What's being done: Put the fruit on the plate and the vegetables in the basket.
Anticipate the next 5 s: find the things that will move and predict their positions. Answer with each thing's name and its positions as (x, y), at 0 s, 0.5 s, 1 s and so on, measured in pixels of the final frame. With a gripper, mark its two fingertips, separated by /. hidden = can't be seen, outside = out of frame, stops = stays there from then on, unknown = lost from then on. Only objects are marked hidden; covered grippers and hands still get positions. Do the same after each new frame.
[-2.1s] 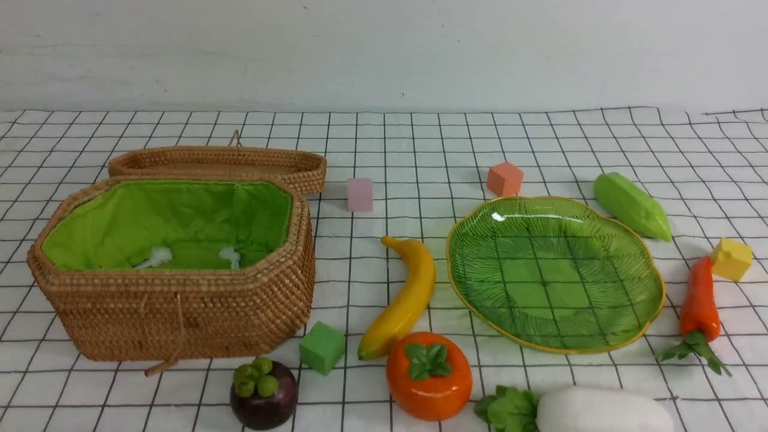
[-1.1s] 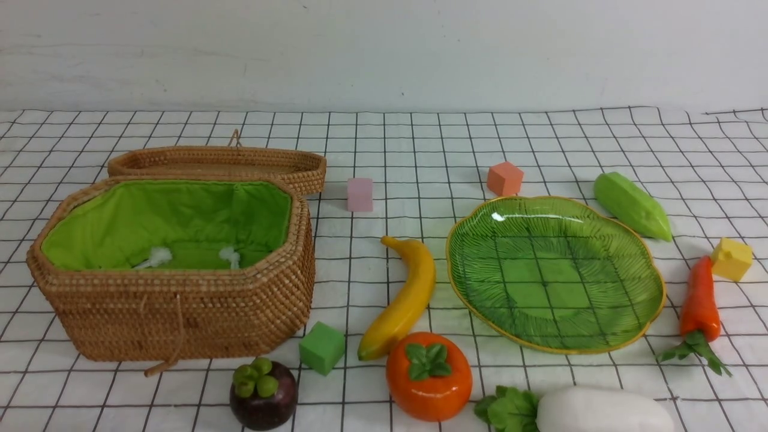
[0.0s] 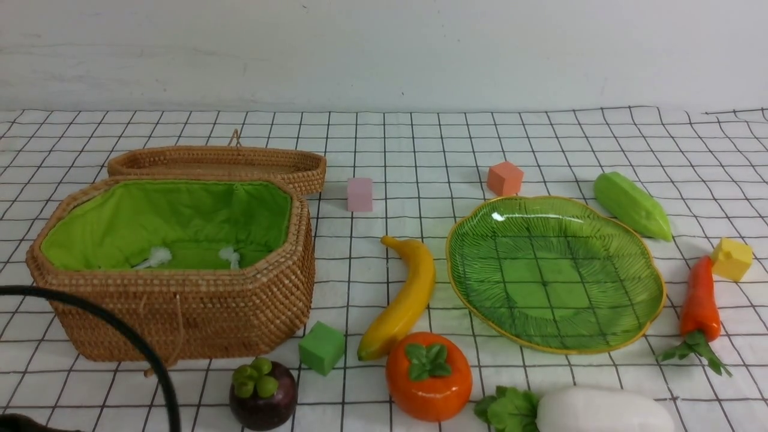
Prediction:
purple mangosteen: (264, 395) (264, 395) (264, 395) (268, 393) (391, 331) (498, 286) (544, 277) (566, 273) stops
robot's left gripper: outside outside (238, 382)/(272, 394) (258, 367)/(309, 391) (295, 339)/(352, 369) (538, 255)/(588, 287) (535, 250)/(589, 290) (444, 283)/(447, 286) (420, 350)/(445, 422) (439, 373)/outside (433, 360)/(452, 429)

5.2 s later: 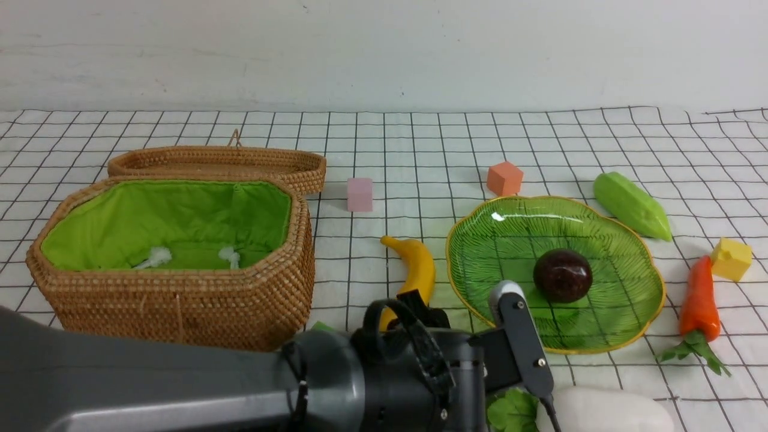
purple mangosteen: (562, 276) (562, 276) (562, 276) (568, 272) (570, 268) (570, 268) (570, 268) (573, 269) (591, 277) (594, 282) (592, 283)
orange persimmon: hidden (506, 306) (518, 292) (548, 308) (556, 316) stops
yellow banana: (404, 298) (404, 298) (404, 298) (404, 298) (404, 298) (403, 299) (461, 254) (521, 217) (530, 251) (534, 265) (534, 265)
robot's left gripper: (426, 352)/(443, 410) (417, 336)/(445, 387) (527, 254)/(558, 294) (511, 237)/(558, 286) (428, 286)/(440, 297) (387, 307)/(415, 336) (371, 290)/(391, 310) (491, 249)/(505, 271) (489, 236)/(521, 281) (383, 131)/(383, 131) (127, 363)/(127, 363)
robot's right gripper: outside outside outside outside outside outside outside outside outside outside (659, 377)/(670, 365)

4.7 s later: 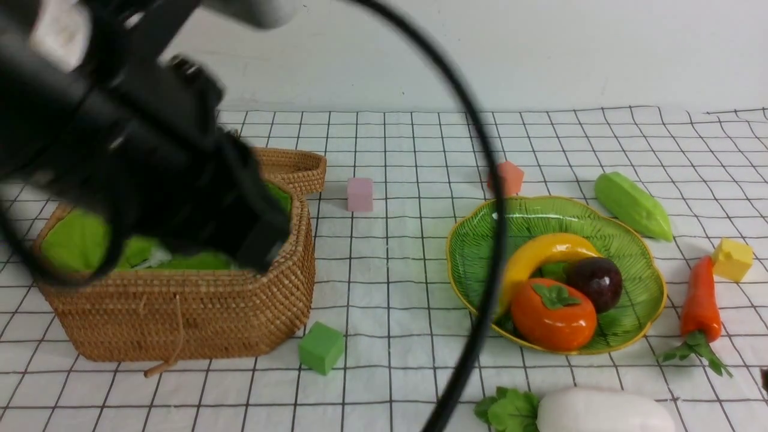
white radish with leaves: (582, 413) (582, 413) (582, 413) (580, 410) (417, 268) (203, 174) (181, 242) (186, 263) stops
orange carrot with leaves: (698, 314) (698, 314) (698, 314) (698, 314) (698, 314) (698, 314) (698, 314) (698, 314) (698, 314) (707, 319) (557, 271)
robot's left gripper: (270, 223)/(270, 223) (43, 422)/(43, 422) outside outside outside outside outside outside outside outside outside
robot's right gripper: outside (610, 409)/(619, 393) outside/(628, 387) outside/(585, 402) (451, 398)/(473, 335) (163, 178)/(198, 127) (188, 184)/(224, 136) (637, 115)/(639, 115) (711, 267)/(767, 287) (673, 314)/(721, 331) (682, 317)/(723, 328)

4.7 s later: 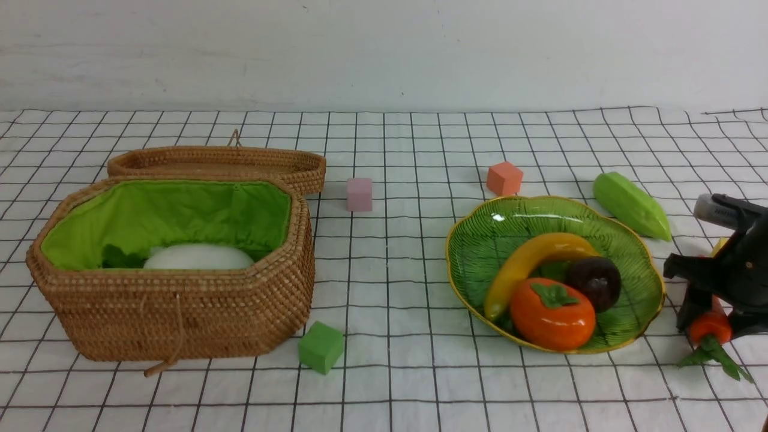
orange carrot with leaves: (710, 320) (455, 238) (199, 156) hidden hidden hidden hidden hidden hidden hidden hidden
green gourd: (632, 205) hidden hidden hidden (632, 205) (632, 205) (632, 205) (640, 193) (516, 151) (311, 169) (139, 201)
robot's right gripper: (677, 325)/(713, 337) (631, 231)/(672, 235) (194, 158)/(224, 130) (145, 231)/(178, 174) (518, 49)/(539, 30) (660, 158)/(699, 150) (608, 202)/(647, 195) (609, 209)/(638, 204) (517, 147)/(547, 138) (161, 194)/(199, 159) (102, 220)/(151, 168)

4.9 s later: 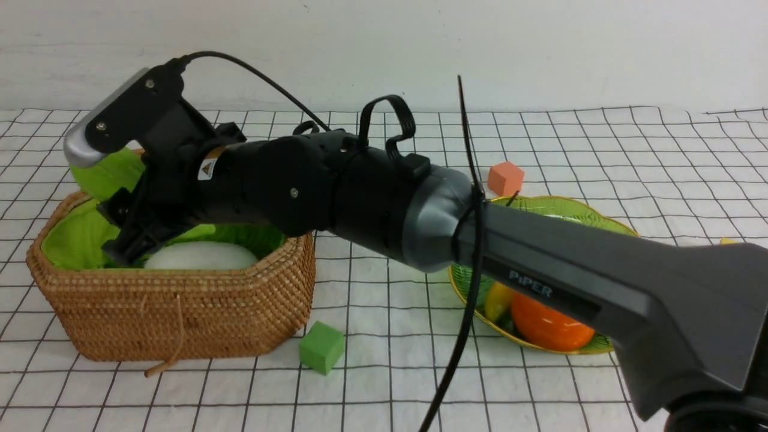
green gourd: (138, 196) (143, 222) (148, 248) (154, 274) stops
robot's left gripper: outside outside outside outside outside outside outside outside outside/(4, 389) outside outside
robot's right gripper: (106, 212)/(146, 170) (164, 193)/(205, 153) (489, 156)/(490, 155) (743, 415)/(746, 414) outside outside outside stops

